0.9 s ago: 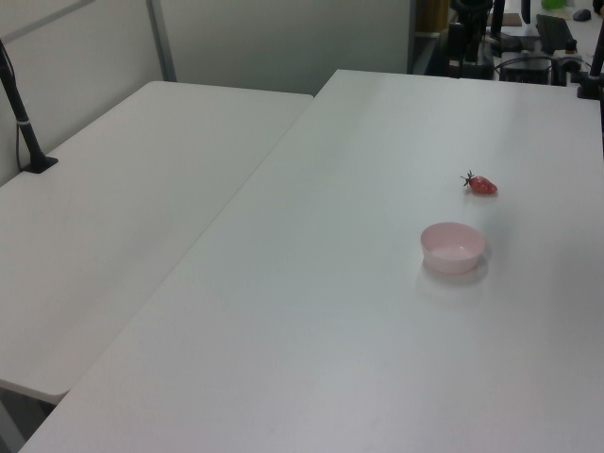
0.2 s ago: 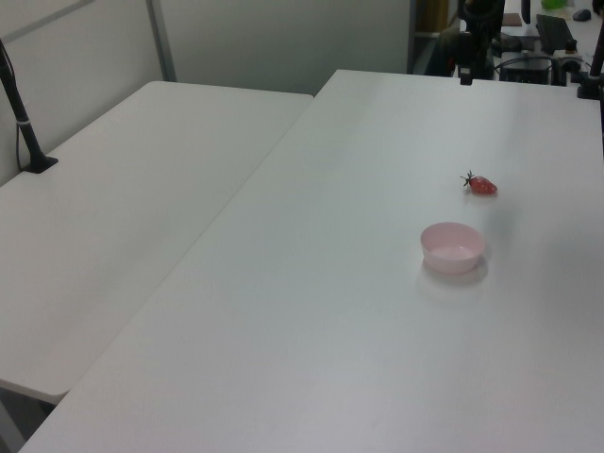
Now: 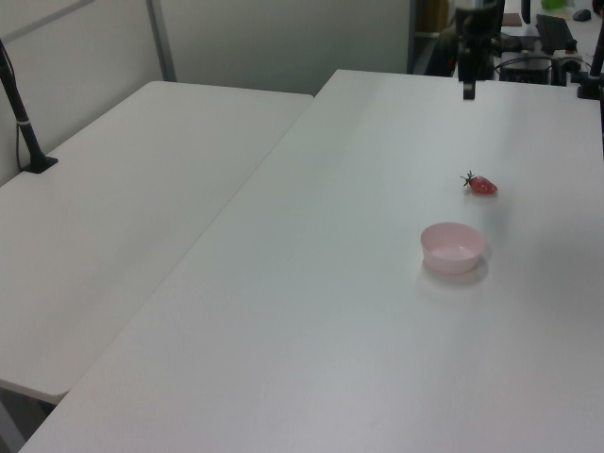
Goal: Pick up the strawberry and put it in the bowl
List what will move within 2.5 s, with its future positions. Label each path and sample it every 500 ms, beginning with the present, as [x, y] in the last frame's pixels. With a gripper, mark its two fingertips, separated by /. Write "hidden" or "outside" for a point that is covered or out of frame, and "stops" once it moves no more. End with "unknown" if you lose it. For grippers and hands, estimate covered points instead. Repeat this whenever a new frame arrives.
red strawberry: [481, 185] [481, 185] [481, 185] [480, 184] [470, 158] [444, 192]
gripper: [479, 82]/[468, 100] [482, 135]/[475, 157] [485, 166]/[482, 187] [482, 182]/[481, 192] [470, 155]/[469, 165] [444, 187]/[443, 198]

